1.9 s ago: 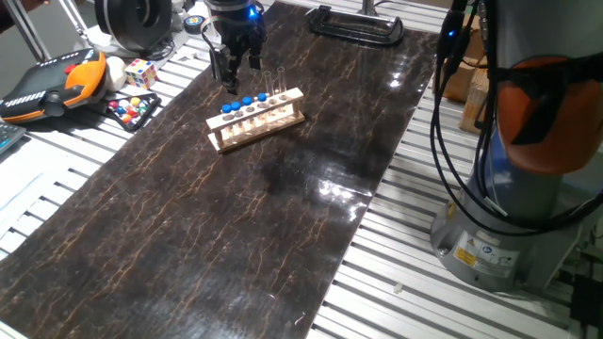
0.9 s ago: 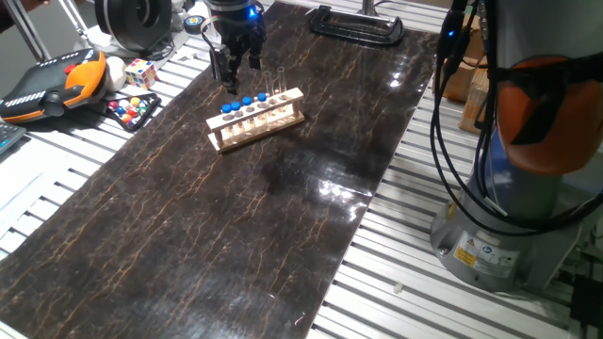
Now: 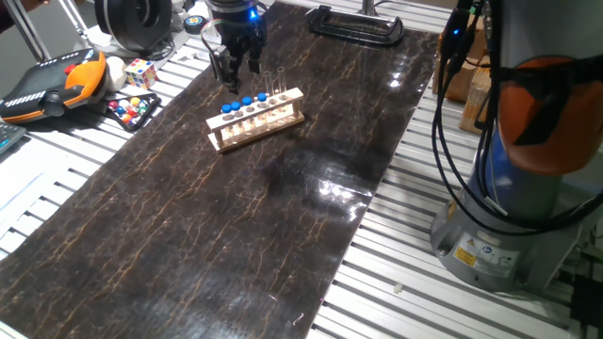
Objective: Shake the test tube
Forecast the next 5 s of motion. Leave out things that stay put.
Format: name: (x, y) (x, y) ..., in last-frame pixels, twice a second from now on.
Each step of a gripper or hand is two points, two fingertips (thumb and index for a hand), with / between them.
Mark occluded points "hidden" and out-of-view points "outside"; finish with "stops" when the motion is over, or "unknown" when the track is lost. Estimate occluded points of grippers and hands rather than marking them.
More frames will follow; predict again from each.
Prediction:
human hand: outside outside outside (43, 2)/(48, 4) (44, 2)/(50, 4) (45, 2)/(52, 5) (47, 3)/(54, 6) (49, 3)/(56, 6) stops
gripper: (234, 91)/(256, 70) (241, 89)/(250, 80) (244, 87)/(244, 87) (239, 93)/(239, 93) (238, 96)/(238, 96) (237, 97)/(237, 97) (237, 101)/(237, 101) (237, 100)/(237, 100) (240, 100)/(240, 100) (239, 102)/(239, 102) (235, 103)/(235, 103)

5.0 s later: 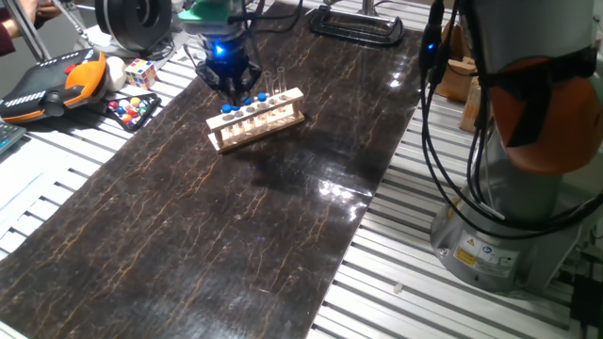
gripper: (235, 103)/(235, 103) (235, 103)/(235, 103) (235, 103)/(235, 103) (231, 104)/(231, 104) (221, 103)/(231, 108) (217, 104)/(227, 109) (215, 102)/(227, 110) (218, 101)/(230, 109) (219, 104)/(230, 113) (221, 107)/(231, 116) (223, 109)/(232, 117)

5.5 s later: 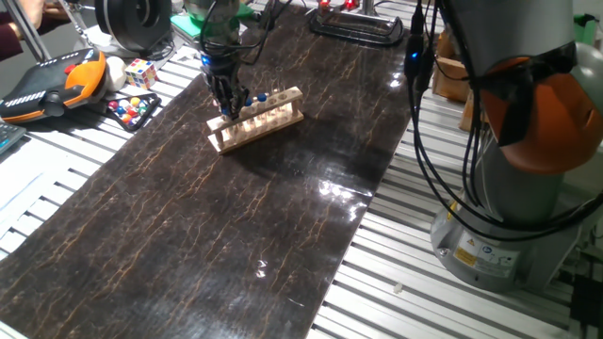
clear test tube with blue cap: (230, 123) (230, 123) (228, 119) (224, 107) (223, 104) (221, 100) (215, 105) (211, 110) (217, 102) (218, 102) (215, 107)
human hand: (58, 10)/(68, 16) (58, 10)/(67, 15) (57, 6)/(65, 11) (53, 1)/(60, 4) outside outside (41, 2)/(48, 6) (41, 3)/(48, 7) outside outside outside
gripper: (226, 111)/(231, 116) (225, 109)/(231, 114) (224, 102)/(230, 106) (220, 90)/(226, 94) (219, 86)/(226, 89) (215, 87)/(223, 89) (210, 91)/(218, 93) (208, 95)/(216, 97) (211, 87)/(220, 88) (212, 86)/(221, 87) (209, 93)/(218, 95)

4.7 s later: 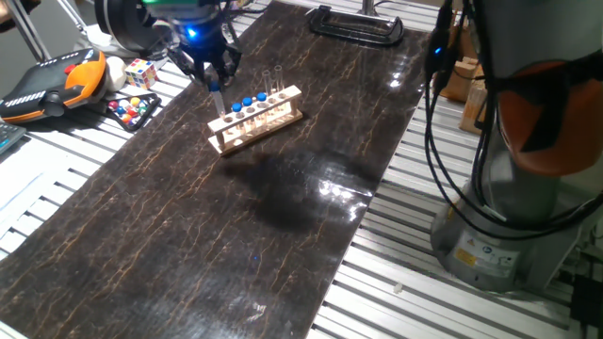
clear test tube with blue cap: (219, 103) (213, 109) (211, 113) (216, 103) (220, 95) (218, 103) (212, 118) (210, 123) (212, 110) (219, 98) (220, 95)
gripper: (211, 88)/(220, 89) (209, 94)/(218, 96) (208, 98)/(216, 100) (211, 87)/(220, 89) (215, 79)/(224, 80) (212, 84)/(221, 86) (207, 102)/(216, 105) (206, 107)/(215, 110) (210, 93)/(218, 95) (213, 83)/(222, 85) (215, 80)/(224, 81)

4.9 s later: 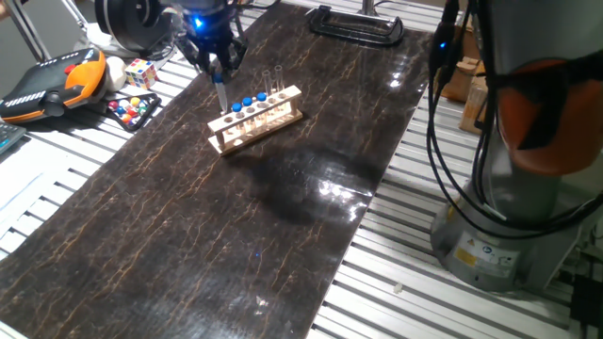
clear test tube with blue cap: (220, 94) (218, 101) (211, 119) (210, 120) (215, 109) (218, 103) (218, 103) (215, 108) (216, 113) (220, 111) (220, 103)
gripper: (215, 79)/(224, 81) (209, 90)/(219, 92) (206, 103)/(215, 106) (206, 107)/(215, 110) (210, 93)/(220, 94) (213, 87)/(222, 88) (213, 86)/(222, 86) (210, 96)/(219, 97) (209, 102)/(218, 104) (214, 94)/(223, 96) (215, 88)/(224, 90)

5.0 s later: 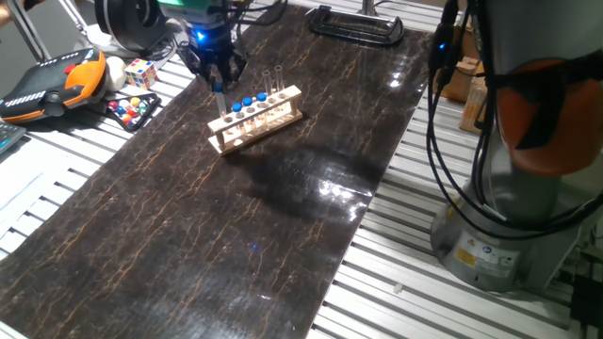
clear test tube with blue cap: (220, 103) (222, 100) (224, 101) (225, 104) (226, 106) (228, 111) (230, 117) (233, 121) (234, 124) stops
gripper: (215, 89)/(224, 90) (217, 84)/(225, 87) (219, 86)/(227, 89) (221, 88)/(228, 91) (222, 91)/(229, 94) (224, 96)/(231, 99) (228, 103)/(235, 106) (229, 107)/(236, 110) (229, 109)/(236, 112) (228, 108)/(237, 112) (224, 106)/(233, 111)

